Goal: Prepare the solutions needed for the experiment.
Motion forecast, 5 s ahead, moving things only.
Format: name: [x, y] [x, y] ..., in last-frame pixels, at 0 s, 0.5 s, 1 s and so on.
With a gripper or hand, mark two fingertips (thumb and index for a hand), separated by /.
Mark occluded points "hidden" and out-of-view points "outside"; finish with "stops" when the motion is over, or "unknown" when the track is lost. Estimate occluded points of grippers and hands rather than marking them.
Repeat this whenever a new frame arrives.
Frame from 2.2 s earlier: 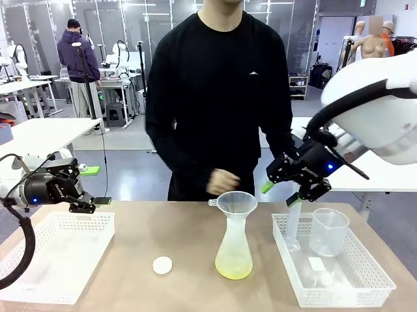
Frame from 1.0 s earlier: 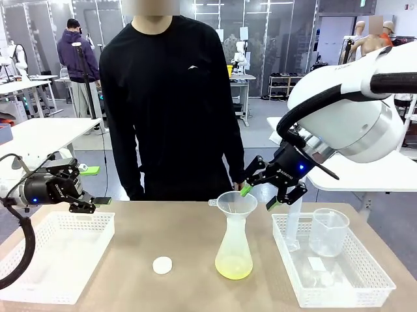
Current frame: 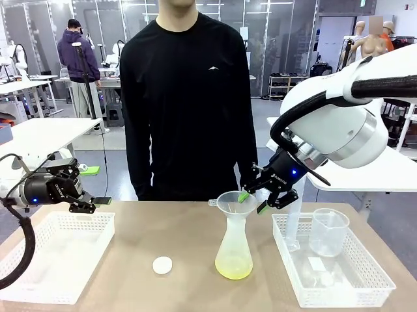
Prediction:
clear plastic funnel: [236, 212] [236, 212] [236, 209] [236, 204] [237, 194] [238, 183] [255, 177] [275, 173] [319, 172] [337, 193] [333, 224]
conical flask with yellow liquid: [234, 250] [234, 250] [234, 250] [234, 250] [234, 250] [234, 250] [234, 250] [234, 250] [234, 250] [233, 250] [216, 220]
hand on the right: [244, 197]/[248, 203] [248, 201]/[251, 207] [247, 201]/[251, 207] [246, 201]/[251, 207] [245, 200]/[250, 206] [244, 200]/[249, 204] [242, 199]/[247, 203] [239, 199]/[245, 202] [238, 200]/[255, 213] [224, 223]/[242, 235] [215, 185]/[219, 203]
robot's right gripper: [254, 211]/[241, 202] [246, 208]/[246, 208] [246, 209]/[245, 208] [248, 205]/[247, 204] [249, 197]/[248, 196] [253, 183]/[251, 182] [255, 177]/[254, 176] [278, 172]/[277, 172] [333, 171]/[331, 170] [349, 189]/[348, 189] [348, 221]/[347, 221]

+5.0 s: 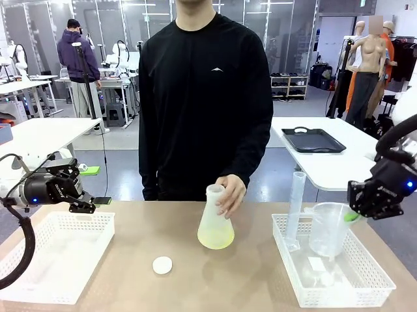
clear plastic funnel: [333, 224] [331, 237] [329, 251] [332, 255] [333, 257] [323, 262] [319, 264] stops
conical flask with yellow liquid: [216, 220] [213, 213] [210, 206] [219, 194] [225, 183] [203, 181] [195, 182] [196, 182] [194, 181] [196, 183] [197, 189]
white screw cap: [162, 265] [162, 265] [162, 265] [184, 231] [207, 188] [203, 152] [193, 153] [194, 154] [192, 153] [194, 155] [196, 162]
hand on the left: outside outside [159, 200]/[152, 206] [184, 195]/[178, 205] [209, 181]/[205, 194] [200, 148]/[201, 156] [190, 146]/[186, 151] [190, 140]/[184, 144] [198, 138]/[186, 147] [195, 143]/[193, 152] [201, 157]/[194, 169]
hand on the right: [215, 185]/[219, 203] [214, 179]/[217, 196] [213, 173]/[216, 189] [220, 163]/[224, 179] [223, 154]/[228, 170] [206, 152]/[203, 167] [198, 153]/[193, 166] [198, 153]/[194, 167] [198, 152]/[193, 166] [200, 153]/[196, 168] [201, 156]/[205, 172]
robot's right gripper: [348, 221]/[347, 221] [346, 239]/[343, 237] [353, 246]/[334, 237] [355, 246]/[333, 235] [358, 247]/[332, 233] [358, 247]/[332, 233] [345, 239]/[320, 227] [321, 227]/[307, 210] [307, 210]/[306, 187] [309, 200]/[313, 175] [308, 200]/[312, 175]

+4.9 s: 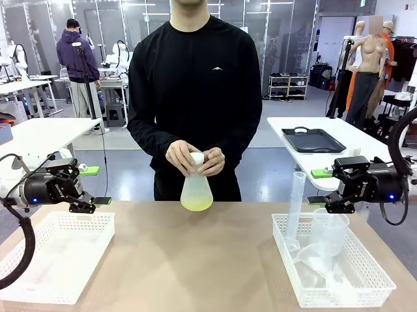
clear plastic funnel: [319, 264] [319, 264] [319, 264] [319, 264] [319, 264] [319, 264] [319, 264] [319, 264] [319, 264] [312, 223] [310, 191]
conical flask with yellow liquid: [196, 185] [192, 228] [190, 248] stops
white screw cap: [195, 157] [191, 199] [188, 218] stops
white perforated basket: [331, 262] [331, 262] [331, 262] [331, 262] [331, 262] [331, 262] [331, 262] [331, 262] [331, 262] [317, 222] [312, 191]
clear graduated cylinder: [295, 212] [295, 212] [295, 212] [295, 212] [295, 212] [295, 212] [295, 212] [295, 212] [295, 212] [290, 182] [290, 158]
clear plastic beaker: [328, 232] [328, 232] [328, 232] [328, 232] [328, 232] [328, 232] [328, 232] [328, 232] [328, 232] [320, 199] [315, 172]
hand on the left: [201, 153]/[194, 164] [199, 194]/[189, 207] [186, 198]/[178, 208] [157, 196]/[153, 204] outside [196, 201]/[193, 209] [224, 196]/[221, 203] [279, 227]/[278, 237] [338, 285]/[341, 303] [317, 235]/[315, 248] [309, 198]/[305, 208]
hand on the right: [202, 154]/[198, 171] [230, 178]/[233, 186] [239, 193]/[242, 197] [232, 196]/[235, 200] [233, 193]/[236, 198] [241, 186]/[244, 191] [251, 181]/[253, 187] [264, 191]/[268, 197] [280, 207]/[287, 213] [278, 182]/[290, 190] [280, 161]/[293, 168]
robot's left gripper: [100, 172]/[111, 199] [100, 172]/[111, 199] [100, 172]/[111, 199] [111, 166]/[122, 189] [121, 175]/[133, 183] [121, 175]/[132, 184] [129, 182]/[142, 176] [129, 184]/[142, 179] [135, 181]/[150, 173] [150, 177]/[168, 167] [148, 177]/[167, 167]

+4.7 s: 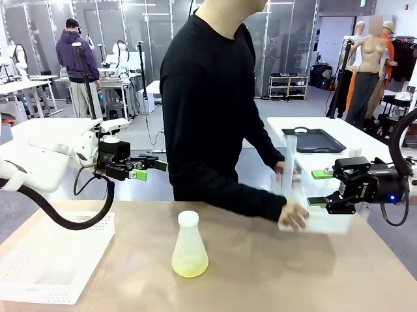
clear plastic funnel: [309, 207] [311, 180] [313, 154] [314, 134] [316, 136] [318, 138] stops
white perforated basket: [312, 206] [312, 180] [311, 155] [311, 134] [313, 136] [315, 138] stops
clear graduated cylinder: [288, 170] [291, 150] [294, 130] [297, 115] [299, 117] stops
clear plastic beaker: [316, 185] [315, 164] [313, 142] [312, 125] [314, 128] stops
hand on the left: [308, 215]/[304, 226] [310, 186]/[306, 196] [311, 158]/[308, 166] [313, 135]/[310, 143] [315, 137]/[311, 145] [317, 138]/[312, 148] [318, 138]/[310, 146] [321, 138]/[312, 145] stops
hand on the right: [277, 172]/[291, 180] [283, 153]/[294, 160] [289, 135]/[297, 140] [293, 121]/[300, 123] outside outside outside outside outside outside outside
robot's left gripper: [149, 177]/[167, 167] [156, 181]/[174, 170] [172, 191]/[190, 175] [173, 202]/[192, 186] [172, 205]/[192, 189] [164, 213]/[186, 199] [172, 218]/[196, 206] [174, 228]/[199, 216] [181, 232]/[207, 220] [182, 240]/[210, 229] [183, 245]/[208, 235]

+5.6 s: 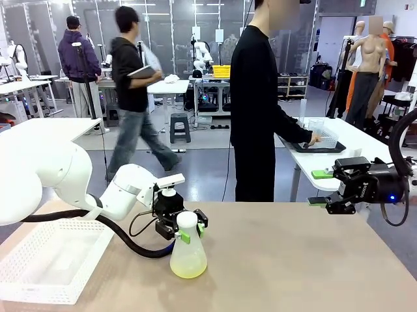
conical flask with yellow liquid: [188, 248] [188, 247] [187, 244] [179, 219] [156, 191] [119, 181] [92, 188] [78, 197] [64, 207] [65, 216] [69, 225]
white screw cap: [187, 218] [187, 217] [188, 213] [179, 188] [156, 158] [116, 149] [85, 157] [70, 166] [55, 176] [56, 187] [61, 197]
robot's left gripper: [194, 241]/[203, 238] [196, 237]/[203, 234] [197, 235]/[203, 232] [192, 207]/[199, 204] [173, 172]/[180, 170] [126, 160]/[133, 157] [95, 180]/[101, 175] [78, 186]/[84, 181] [70, 190]/[75, 185] [72, 203]/[77, 199] [79, 215]/[83, 210]

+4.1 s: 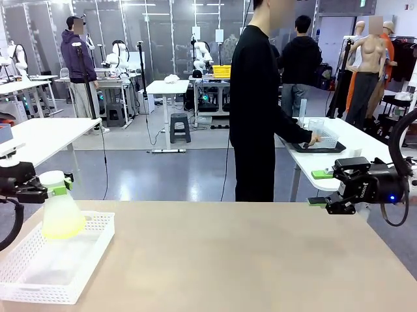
conical flask with yellow liquid: [61, 209] [66, 218] [70, 227] [73, 233] stops
white screw cap: [51, 178] [57, 189] [62, 200] [67, 206] stops
robot's left gripper: [71, 192]/[76, 188] [73, 206]/[78, 202] [80, 216]/[84, 211] [83, 220]/[87, 215] [77, 225]/[87, 212] [69, 228]/[84, 209] [65, 227]/[80, 207] [65, 227]/[81, 207] [62, 226]/[78, 206] [12, 218]/[38, 202] outside/[33, 198]

